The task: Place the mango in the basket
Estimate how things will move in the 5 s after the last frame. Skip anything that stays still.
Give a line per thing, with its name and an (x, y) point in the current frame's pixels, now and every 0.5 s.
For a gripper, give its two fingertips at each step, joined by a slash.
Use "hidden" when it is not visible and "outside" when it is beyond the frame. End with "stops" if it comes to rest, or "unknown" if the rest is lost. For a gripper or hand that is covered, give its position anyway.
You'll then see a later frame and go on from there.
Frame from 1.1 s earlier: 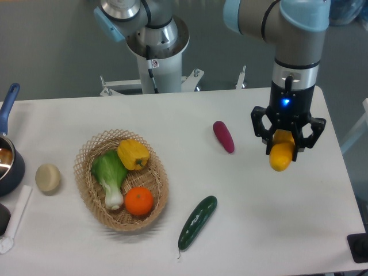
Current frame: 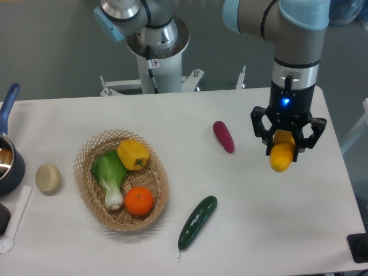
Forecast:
yellow mango: (282, 150) (262, 158) (242, 165) (218, 173) (179, 179) (145, 175) (111, 170) (97, 171) (93, 176) stops
gripper: (284, 158)/(268, 154) (283, 158)/(267, 155) (259, 164)/(243, 161) (220, 181)/(205, 178) (181, 189)/(169, 182) (141, 186)/(132, 178) (108, 180)/(99, 170) (94, 182)/(82, 171) (91, 190)/(75, 174) (93, 189)/(71, 167) (166, 181)/(135, 165)

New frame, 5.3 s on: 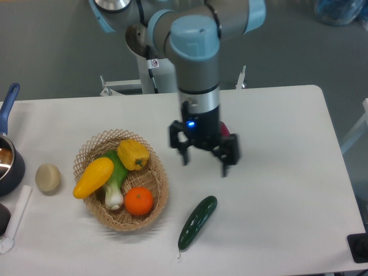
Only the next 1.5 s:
gripper: (224, 173)/(187, 164) (266, 144)/(230, 135) (290, 108)/(253, 98) (288, 105)/(251, 95)

